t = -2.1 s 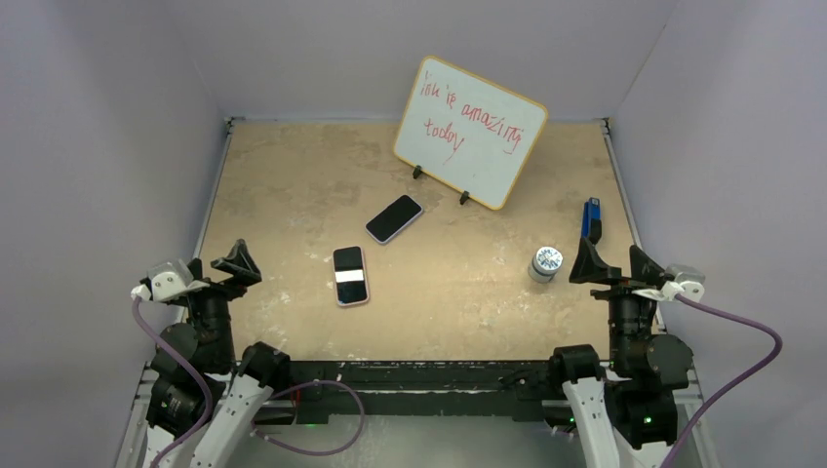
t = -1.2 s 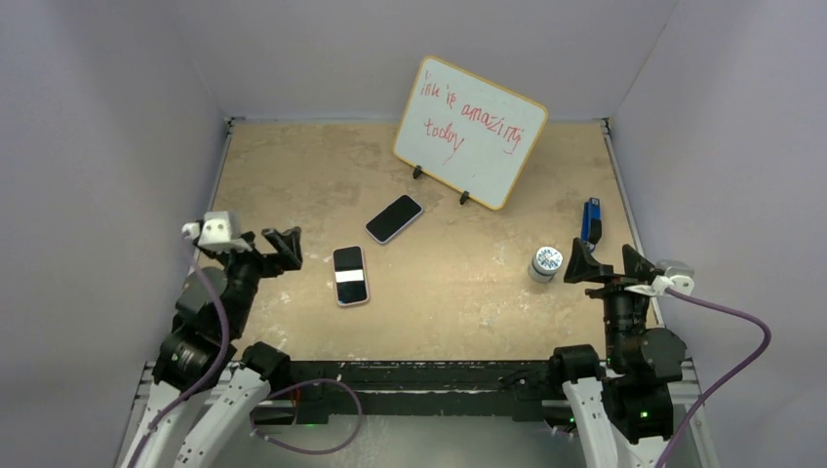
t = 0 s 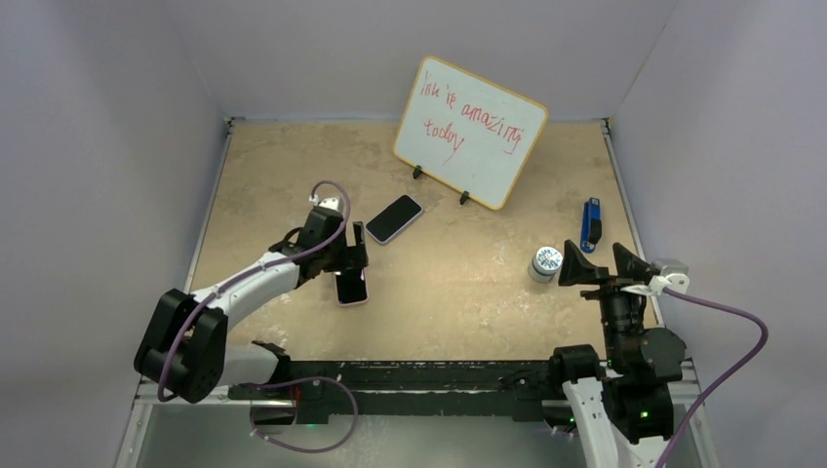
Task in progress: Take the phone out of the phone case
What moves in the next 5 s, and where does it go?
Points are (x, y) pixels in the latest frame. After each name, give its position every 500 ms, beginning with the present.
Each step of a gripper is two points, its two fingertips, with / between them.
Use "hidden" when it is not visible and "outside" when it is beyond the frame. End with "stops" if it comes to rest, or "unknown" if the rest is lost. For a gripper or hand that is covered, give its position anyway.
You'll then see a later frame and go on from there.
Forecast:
black phone: (350, 275) (350, 275) (351, 276) (349, 280) (354, 277) (361, 275) (368, 275) (368, 275) (367, 275) (370, 275) (395, 269)
pink phone case: (350, 275) (350, 275) (351, 276) (349, 280) (354, 277) (361, 275) (368, 275) (368, 275) (367, 275) (370, 275) (395, 269)
robot's left gripper: (331, 263)/(366, 259) (329, 270)/(366, 268) (331, 273)/(368, 273) (334, 276)/(363, 276) (338, 274)/(367, 273) (352, 271)/(380, 269) (356, 275)/(382, 271) (356, 273)/(382, 268) (354, 276)/(379, 270) (355, 273)/(380, 269) (361, 260)/(385, 264)
robot's right gripper: (569, 238)/(614, 240) (567, 238)/(612, 240) (566, 239)/(610, 240) (530, 238)/(570, 232) (492, 251)/(517, 242) (444, 276)/(461, 265) (398, 299)/(419, 286) (368, 301)/(386, 293) (372, 293)/(375, 292) (377, 293)/(378, 292) (409, 288)/(410, 288)

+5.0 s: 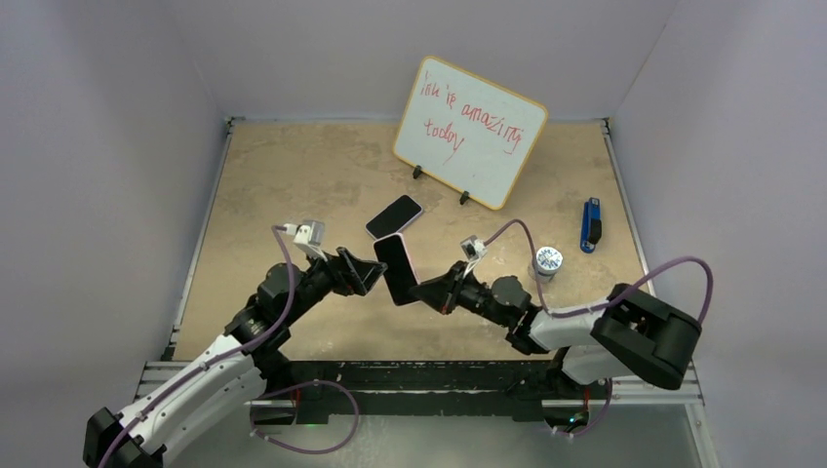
black phone: (397, 269) (402, 268) (395, 283) (393, 284) (384, 246) (387, 218) (388, 212) (376, 210) (360, 207) stops
pink phone case: (397, 269) (402, 268) (395, 283) (393, 284) (384, 246) (387, 218) (388, 212) (376, 210) (360, 207) stops
robot's left gripper: (361, 260)/(385, 264) (383, 266)/(398, 278) (390, 265)/(395, 277) (390, 269)/(391, 272) (377, 243)/(379, 243) (367, 192)/(369, 191) (372, 193)/(372, 191) (366, 198)/(365, 197) (351, 195)/(351, 194) stops
robot's right gripper: (410, 288)/(411, 287) (417, 288)/(418, 287) (414, 301)/(414, 300) (413, 298)/(413, 296) (406, 269)/(408, 263) (409, 244)/(409, 241) (409, 245)/(413, 244) (393, 250)/(396, 237) (375, 248)/(380, 233) (380, 246)/(387, 234) (369, 250)/(379, 239)

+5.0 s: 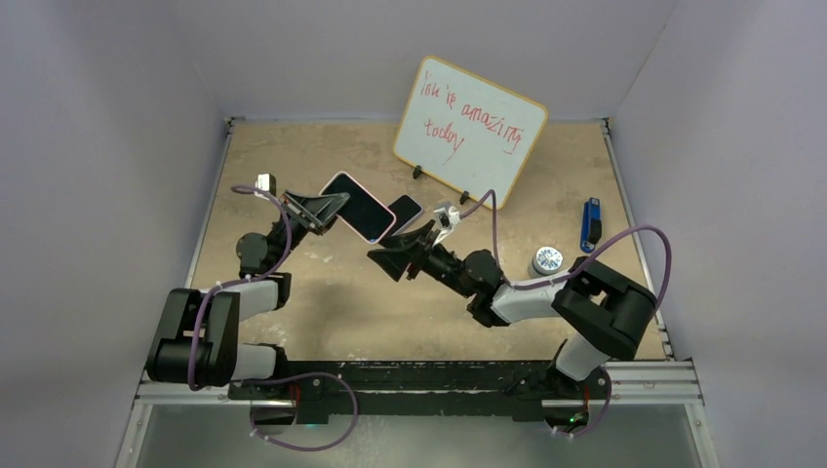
black phone: (358, 207) (358, 208) (359, 211) (360, 214) (363, 218) (372, 219) stops
pink phone case: (358, 207) (358, 208) (359, 211) (360, 214) (363, 218) (372, 219) stops
robot's left gripper: (349, 195)/(348, 194) (349, 196)/(348, 194) (350, 198)/(349, 196) (353, 201)/(352, 199) (354, 202)/(353, 201) (366, 206)/(365, 204) stops
robot's right gripper: (369, 251)/(379, 239) (365, 243)/(370, 237) (362, 250)/(365, 246) (361, 260)/(362, 257) (366, 271)/(373, 253) (362, 262)/(370, 246) (374, 261)/(380, 245) (379, 255)/(383, 244) (381, 255)/(384, 247) (386, 252)/(388, 246) (389, 254)/(390, 249)

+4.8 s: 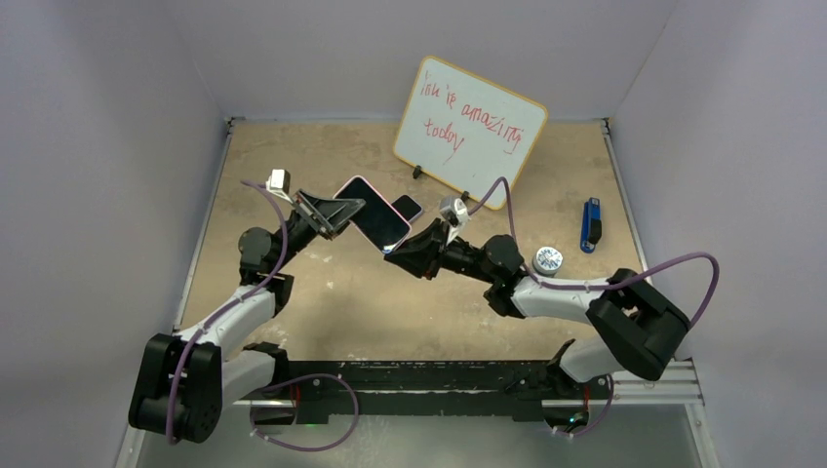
black phone: (372, 213) (382, 229) (382, 233) (380, 236) stops
pink phone case: (372, 213) (382, 229) (382, 233) (380, 236) stops
robot's left gripper: (366, 204)/(365, 202) (376, 215)/(376, 214) (380, 218)/(381, 218) (379, 222)/(380, 224) stops
robot's right gripper: (386, 251)/(388, 246) (403, 263)/(406, 255) (411, 283)/(416, 262) (406, 272)/(409, 252) (402, 272)/(401, 268) (401, 274)/(401, 274) (402, 278)/(400, 266) (399, 283)/(397, 266) (395, 279)/(394, 265) (393, 274)/(392, 266) (391, 273)/(390, 268)

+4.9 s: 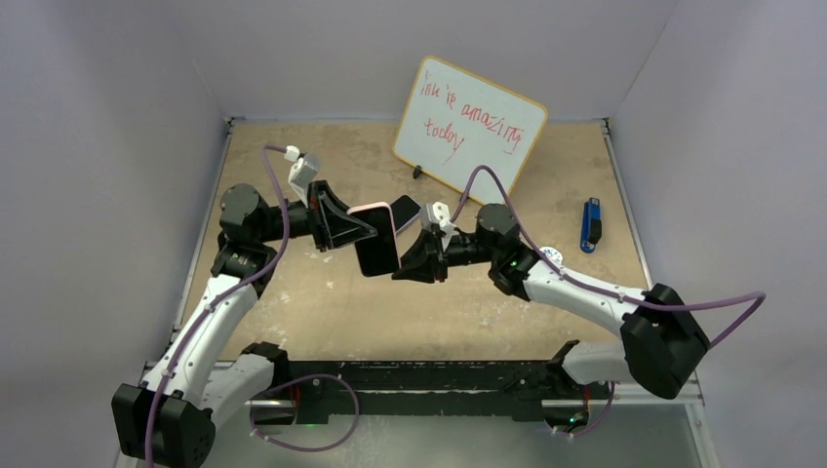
black phone: (375, 239) (379, 247) (379, 245) (380, 248) (382, 251) (387, 254) (394, 260) (402, 266) (406, 271) stops
pink phone case: (375, 239) (379, 247) (379, 245) (380, 248) (382, 251) (387, 254) (395, 260) (403, 266) (408, 271) stops
robot's left gripper: (376, 226)/(377, 229) (382, 234)/(382, 238) (384, 235)/(384, 239) (386, 236)/(386, 239) (387, 236)/(387, 239) (388, 241)/(388, 243) (392, 238)/(392, 240) (395, 247)/(401, 247) (376, 247)/(396, 243) (379, 259)/(408, 270) (407, 277)/(432, 298)
robot's right gripper: (391, 274)/(391, 268) (394, 279)/(393, 274) (395, 276)/(393, 271) (393, 267)/(392, 262) (394, 271)/(393, 267) (392, 269)/(392, 262) (392, 267)/(393, 265) (406, 276)/(406, 275) (414, 283)/(415, 283) stops

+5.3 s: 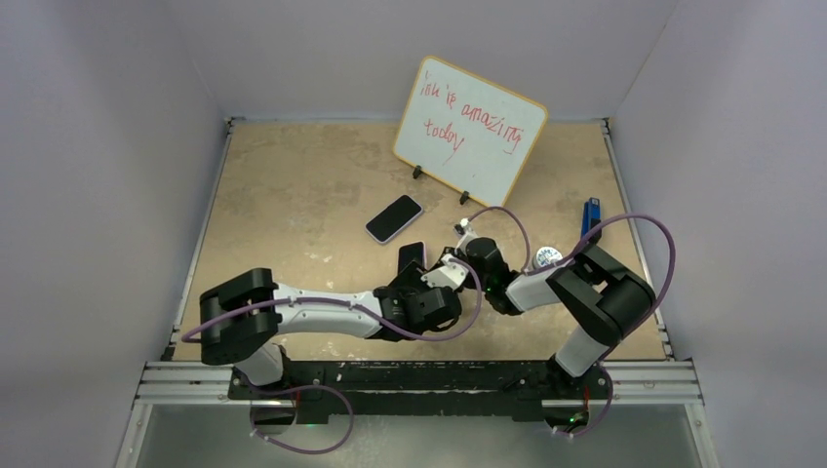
black phone: (411, 271) (409, 271) (410, 272) (406, 270) (378, 253) (346, 245) (323, 243) (306, 238) stops
pink phone case: (412, 271) (412, 271) (413, 269) (423, 260) (451, 249) (468, 246) stops
robot's left gripper: (404, 277)/(425, 295) (404, 277)/(420, 291) (405, 280)/(406, 281) (407, 279)/(410, 281) (372, 258)/(375, 259) (344, 251)/(346, 253) (323, 246)/(324, 248) (307, 241)/(309, 243) (300, 252)/(306, 262) (290, 242)/(309, 266) (295, 229)/(325, 252)
robot's right gripper: (417, 281)/(418, 281) (415, 281)/(416, 281) (412, 277)/(413, 277) (425, 268)/(427, 268) (460, 259)/(462, 259) (474, 253)/(481, 254) (480, 244)/(502, 247) (485, 242)/(507, 245) stops

